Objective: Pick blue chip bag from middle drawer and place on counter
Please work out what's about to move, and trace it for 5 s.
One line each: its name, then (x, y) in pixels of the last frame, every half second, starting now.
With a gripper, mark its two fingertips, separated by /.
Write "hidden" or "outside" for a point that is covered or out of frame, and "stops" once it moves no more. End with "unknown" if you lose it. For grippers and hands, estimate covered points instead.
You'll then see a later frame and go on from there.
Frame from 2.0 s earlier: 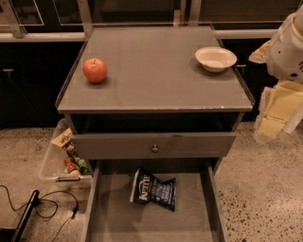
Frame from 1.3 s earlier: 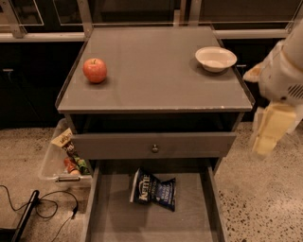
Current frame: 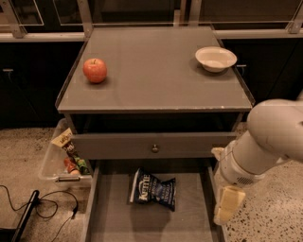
robot gripper: (212, 151)/(218, 223) (195, 161)/(196, 222) (189, 165)/(188, 221) (179, 173)/(174, 226) (168, 176)/(160, 225) (161, 174)/(152, 222) (164, 171)/(154, 217) (164, 174)/(155, 216) (162, 178)/(154, 210) (160, 182)/(153, 206) (159, 184)/(153, 203)

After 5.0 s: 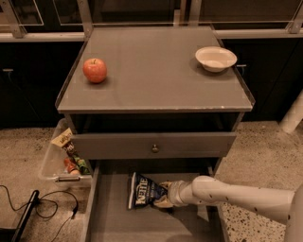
blue chip bag: (150, 193) (151, 193) (153, 190) (154, 185) (153, 183) (158, 175) (159, 169) (162, 138) (168, 100) (170, 92) (172, 86)
robot gripper: (159, 184)/(153, 203) (160, 185)/(154, 204) (162, 181)/(156, 200) (164, 177)/(158, 196) (162, 174)/(156, 195) (167, 165)/(162, 187) (168, 158)/(163, 181) (172, 127)/(167, 152) (179, 87)/(174, 115) (182, 79)/(176, 108) (183, 73)/(177, 101)

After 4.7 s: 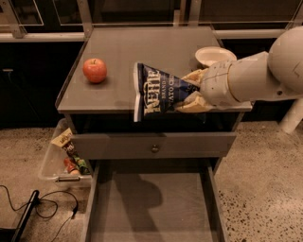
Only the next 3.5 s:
blue chip bag: (169, 92) (173, 82) (166, 68) (156, 53) (160, 56) (169, 69) (172, 73) (172, 73)
robot gripper: (181, 79)/(175, 108) (184, 70)/(178, 98) (177, 56)/(171, 83) (168, 42)/(161, 67) (172, 43)/(165, 68) (180, 56)/(174, 79) (183, 60)/(178, 83) (184, 60)/(178, 83)

